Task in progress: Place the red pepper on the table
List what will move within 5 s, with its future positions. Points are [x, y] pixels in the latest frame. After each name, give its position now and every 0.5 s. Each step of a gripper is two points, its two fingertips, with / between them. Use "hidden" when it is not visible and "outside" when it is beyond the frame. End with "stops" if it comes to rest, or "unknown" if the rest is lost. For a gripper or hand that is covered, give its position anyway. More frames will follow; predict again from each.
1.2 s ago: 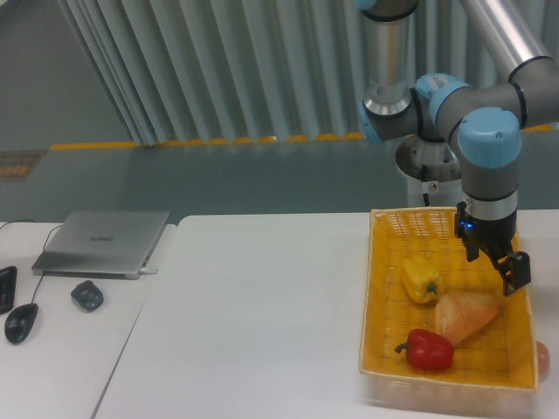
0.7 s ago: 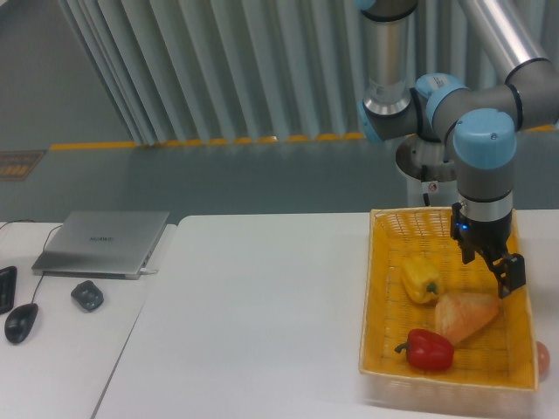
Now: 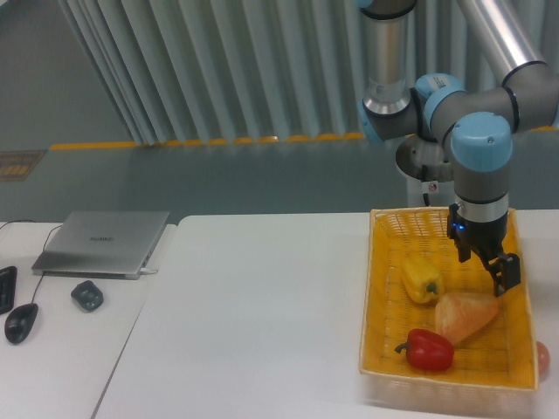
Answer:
red pepper: [429, 350] [429, 350] [429, 350] [429, 350] [429, 350] [429, 350] [429, 350] [429, 350] [429, 350] [429, 346] [441, 336]
gripper: [497, 291]/[464, 261] [495, 298]/[454, 274] [461, 322]/[434, 290] [439, 334]/[423, 298] [435, 342]/[420, 305] [437, 349]/[422, 312] [439, 356]/[424, 318] [437, 360]/[422, 322] [436, 361]/[422, 323] [434, 354]/[426, 337] [437, 340]/[430, 325]

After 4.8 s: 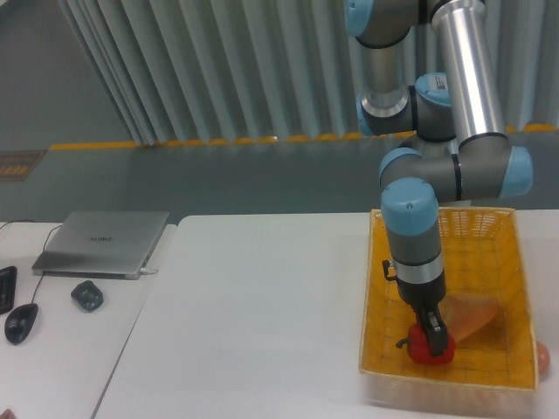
red pepper: [430, 344] [455, 326] [480, 309] [525, 294] [554, 291] hidden hidden hidden hidden hidden hidden
gripper: [434, 349]/[427, 334] [446, 331]/[438, 316] [483, 309]/[473, 294] [531, 297]/[522, 283] outside outside outside outside outside outside outside

